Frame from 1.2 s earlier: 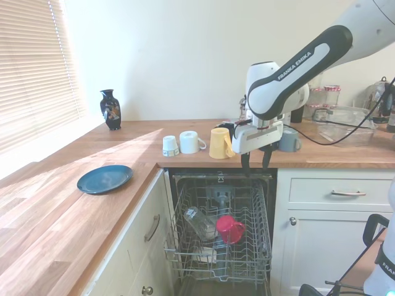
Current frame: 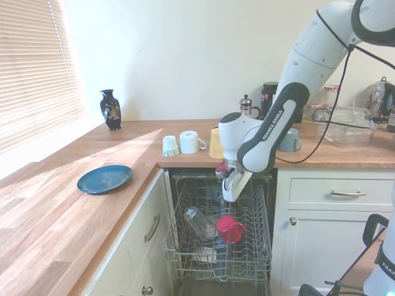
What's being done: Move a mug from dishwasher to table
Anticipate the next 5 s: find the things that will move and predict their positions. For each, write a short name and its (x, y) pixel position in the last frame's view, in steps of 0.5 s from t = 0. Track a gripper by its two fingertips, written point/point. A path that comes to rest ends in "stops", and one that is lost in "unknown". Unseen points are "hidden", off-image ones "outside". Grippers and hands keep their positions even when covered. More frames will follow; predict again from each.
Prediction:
red mug: (230, 229) (230, 229) (229, 230) (229, 230) (229, 230) (230, 230) (229, 231) (228, 231) (227, 230) (224, 224) (218, 199)
gripper: (249, 196)/(240, 210) (245, 199)/(239, 215) (242, 208)/(237, 225) (240, 213)/(237, 229) (237, 222)/(234, 238) (239, 224)/(237, 240) (237, 226)/(236, 243) (240, 229)/(239, 239) (239, 232)/(239, 236) (234, 227)/(234, 229) (225, 211)/(225, 212)

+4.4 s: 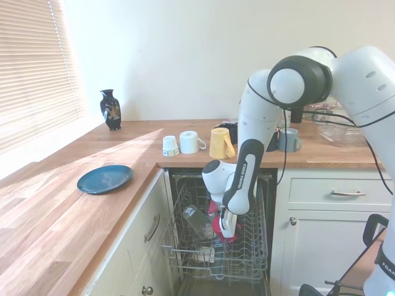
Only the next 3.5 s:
red mug: (225, 229) (219, 204) (223, 180) (242, 158) (251, 151) (254, 151) (251, 149) (250, 148)
gripper: (238, 231)/(238, 233) (225, 215)/(225, 217) (233, 184)/(232, 185) (251, 166)/(250, 167) (264, 160)/(263, 161) (263, 162)/(261, 162) (260, 159)/(259, 160) (258, 159)/(256, 159)

